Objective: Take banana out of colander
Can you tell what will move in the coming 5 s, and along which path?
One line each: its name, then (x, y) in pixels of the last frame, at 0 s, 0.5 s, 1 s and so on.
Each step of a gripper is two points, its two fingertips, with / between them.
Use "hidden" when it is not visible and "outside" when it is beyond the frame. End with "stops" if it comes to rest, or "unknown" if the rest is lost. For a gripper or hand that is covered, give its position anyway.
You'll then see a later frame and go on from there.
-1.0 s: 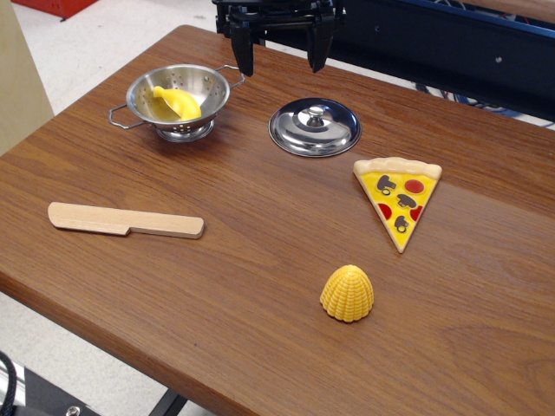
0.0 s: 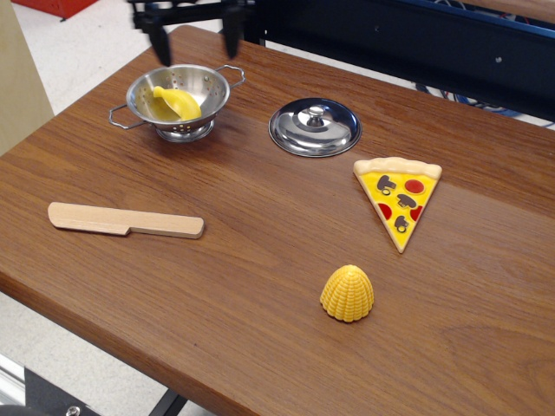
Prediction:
yellow toy banana: (179, 102) (179, 102) (179, 102) (182, 103) (188, 104) (193, 77) (193, 81) (242, 171) (268, 257) (259, 264) (258, 266)
black robot gripper: (166, 65)/(232, 58) (154, 76)/(217, 71) (143, 92)/(206, 88) (159, 114)/(209, 109) (176, 114)/(207, 112) (180, 85)/(213, 83) (179, 85)/(218, 85) (230, 176)/(269, 180) (257, 258)/(295, 265) (222, 258)/(288, 262) (213, 206)/(290, 203)

